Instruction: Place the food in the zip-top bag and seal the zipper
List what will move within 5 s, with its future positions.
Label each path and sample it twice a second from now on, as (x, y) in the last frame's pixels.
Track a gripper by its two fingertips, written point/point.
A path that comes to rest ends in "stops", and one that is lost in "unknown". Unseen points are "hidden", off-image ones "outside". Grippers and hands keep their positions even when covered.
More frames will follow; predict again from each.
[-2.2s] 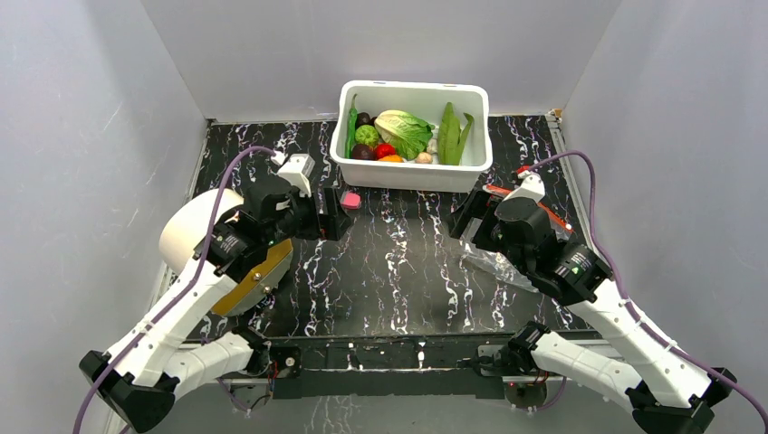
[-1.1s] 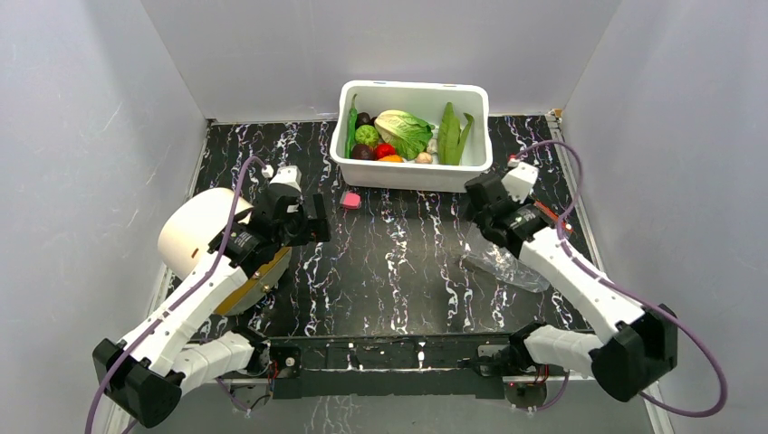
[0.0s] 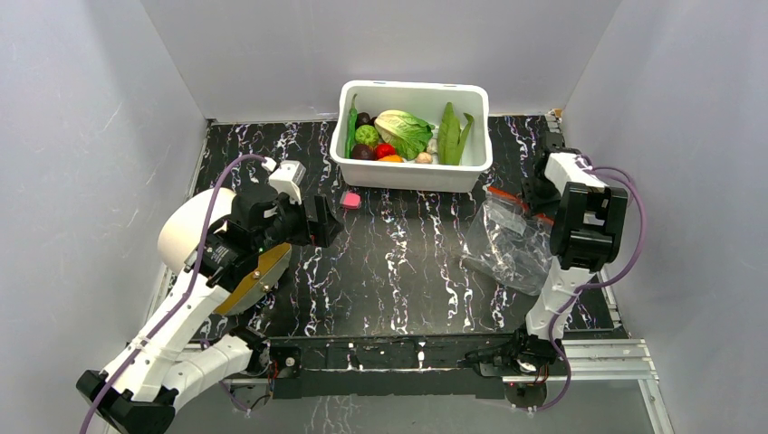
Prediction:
clear zip-top bag with orange zipper: (512, 240) (510, 249) (513, 250) (517, 252) (506, 229) (483, 211) (415, 238) (372, 260) (366, 259) (380, 245) (388, 239)
robot's left gripper: (309, 219)/(341, 225) (308, 219)/(340, 225) (310, 220)/(342, 227) (310, 222)/(342, 229) (310, 222)/(341, 229) (319, 212)/(349, 216) (343, 227)/(364, 227) (352, 230)/(370, 230) (358, 230)/(358, 230) (348, 231)/(348, 231) (347, 228)/(365, 229)
robot's right gripper: (525, 199)/(528, 214) (532, 195)/(535, 215) (528, 199)/(530, 219) (524, 217)/(524, 218) (535, 199)/(535, 199) (518, 179)/(518, 179) (443, 202)/(443, 202) (373, 239)/(373, 239) (363, 245)/(363, 245) (399, 236)/(399, 236) (397, 229)/(397, 229)

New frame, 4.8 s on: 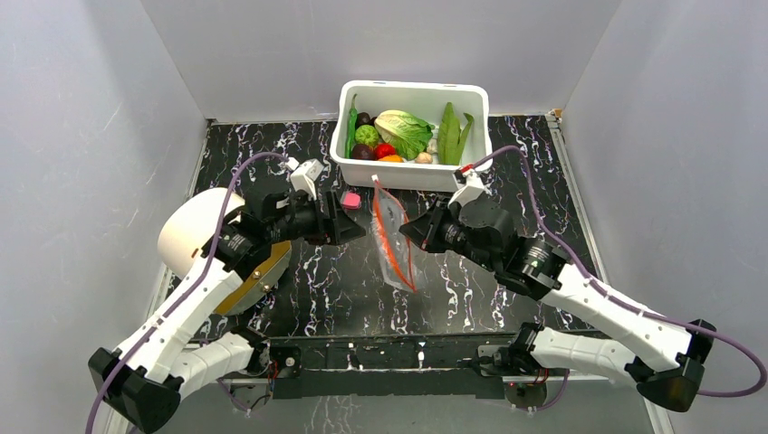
clear zip-top bag with orange zipper: (395, 237) (382, 241) (376, 241) (377, 240) (380, 239) (378, 237) (367, 236) (365, 242) stops
robot's left gripper: (346, 229)/(363, 230) (352, 216)/(373, 219) (355, 214)/(376, 215) (350, 214)/(371, 218) (349, 216)/(369, 221) (361, 219)/(361, 219) (348, 225)/(348, 225) (344, 232)/(344, 232) stops
robot's right gripper: (401, 229)/(401, 229) (387, 224)/(387, 224) (381, 225)/(381, 225) (382, 222)/(382, 222) (382, 221)/(382, 221) (383, 221)/(383, 221) (386, 224)/(389, 225) (374, 192)/(399, 191) (415, 139)/(436, 138) (407, 123)/(428, 117) (393, 135)/(419, 125)

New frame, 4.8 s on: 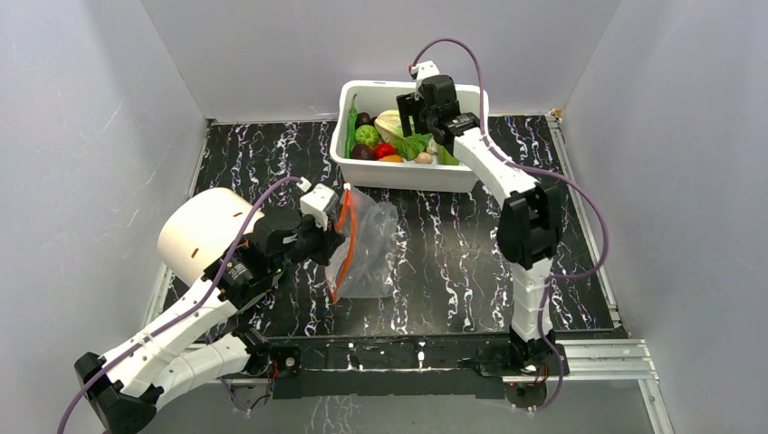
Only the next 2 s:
robot's right gripper: (404, 123)/(427, 116) (390, 136)/(417, 125) (386, 124)/(411, 108) (388, 132)/(410, 116) (398, 127)/(402, 123)

